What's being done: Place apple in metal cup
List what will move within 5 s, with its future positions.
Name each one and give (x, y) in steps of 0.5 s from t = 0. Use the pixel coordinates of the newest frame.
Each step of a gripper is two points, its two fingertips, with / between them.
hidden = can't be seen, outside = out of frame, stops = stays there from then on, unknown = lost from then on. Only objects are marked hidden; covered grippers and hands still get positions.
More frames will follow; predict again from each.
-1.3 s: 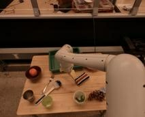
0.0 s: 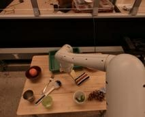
robot's right gripper: (73, 78)/(61, 71) (73, 78)/(61, 71) (71, 77)/(59, 70) (61, 72)/(47, 66) (52, 68)/(37, 64) (47, 68)/(31, 65) (43, 68)/(27, 67) (41, 69)/(25, 69) (40, 69)/(26, 70) (38, 70)/(27, 71) (39, 70)/(28, 71)

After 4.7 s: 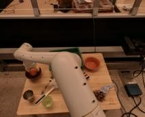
red apple: (33, 72) (33, 72) (34, 72) (35, 72) (35, 72) (35, 73) (34, 73) (32, 73) (31, 77) (27, 85) (23, 91)
robot's right gripper: (39, 70)/(28, 71) (39, 71)/(28, 71) (40, 72)/(29, 73) (41, 72)/(30, 73) (39, 73)/(33, 73) (36, 73)/(35, 73) (34, 70)/(33, 70) (32, 73)/(31, 74) (32, 75)/(31, 75) (26, 85)/(25, 86) (23, 91)/(21, 91)

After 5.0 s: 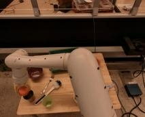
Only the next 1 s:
robot's right gripper: (23, 91)/(21, 91) (29, 91)/(16, 94) (33, 90)/(13, 94)

